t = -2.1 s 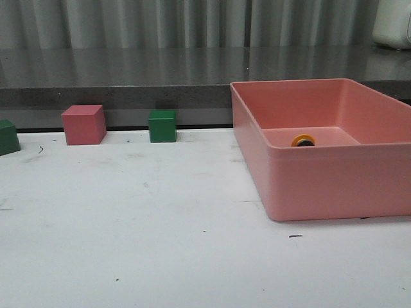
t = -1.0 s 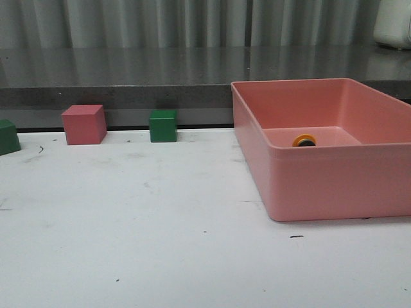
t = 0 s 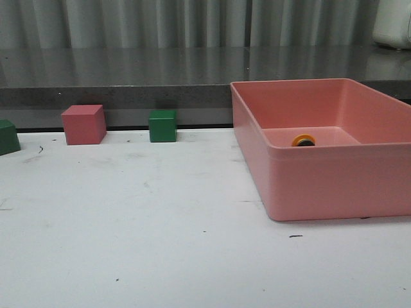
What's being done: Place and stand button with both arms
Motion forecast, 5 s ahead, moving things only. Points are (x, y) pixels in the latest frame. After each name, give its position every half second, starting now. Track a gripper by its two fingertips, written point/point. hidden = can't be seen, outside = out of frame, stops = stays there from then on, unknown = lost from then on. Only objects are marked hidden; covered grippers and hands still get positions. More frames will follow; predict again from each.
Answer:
yellow-capped push button: (308, 156) (308, 156) (308, 156) (308, 156) (308, 156) (309, 156) (311, 156) (313, 144) (302, 105) (236, 99) (161, 132)
robot's right gripper: outside outside outside (341, 47)/(389, 50) (304, 113)/(346, 113) (294, 145)/(330, 144) (292, 163)/(327, 163) (300, 164)/(324, 164) (286, 102)/(312, 102) (221, 103)/(250, 102) (120, 142)/(152, 138)

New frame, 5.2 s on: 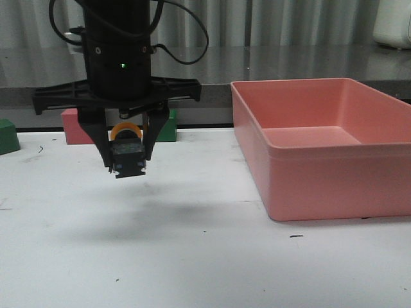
yellow-capped push button: (127, 151) (123, 167) (119, 183) (116, 199) stops
robot's left gripper: outside outside outside outside outside outside outside outside outside outside (24, 87)/(76, 87)
robot's right gripper: (111, 164)/(143, 160) (95, 191)/(126, 189) (96, 204)/(127, 202) (93, 206)/(144, 201) (93, 67)/(146, 56) outside outside outside stops

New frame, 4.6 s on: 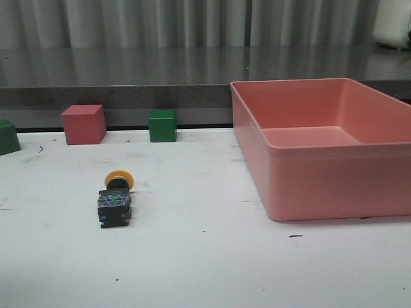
yellow-capped push button: (116, 199) (116, 199) (116, 199) (116, 199) (114, 198) (113, 197) (98, 166) (47, 120) (11, 132) (23, 155) (35, 178)
robot's left gripper: outside (46, 102)/(98, 101) (85, 153)/(133, 153) (100, 180)/(144, 180) (102, 189)/(143, 189) (107, 193)/(133, 193) (102, 160)/(127, 162) (32, 95)/(58, 95) outside/(19, 114) (4, 105)/(29, 107) (29, 163)/(52, 166)

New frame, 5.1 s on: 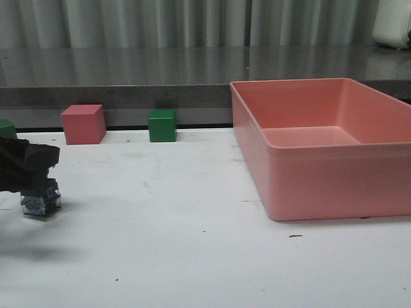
robot's left gripper: (33, 164)/(55, 167) (30, 175)/(60, 179) (11, 127)/(52, 132) outside/(2, 53) outside outside outside outside outside outside outside

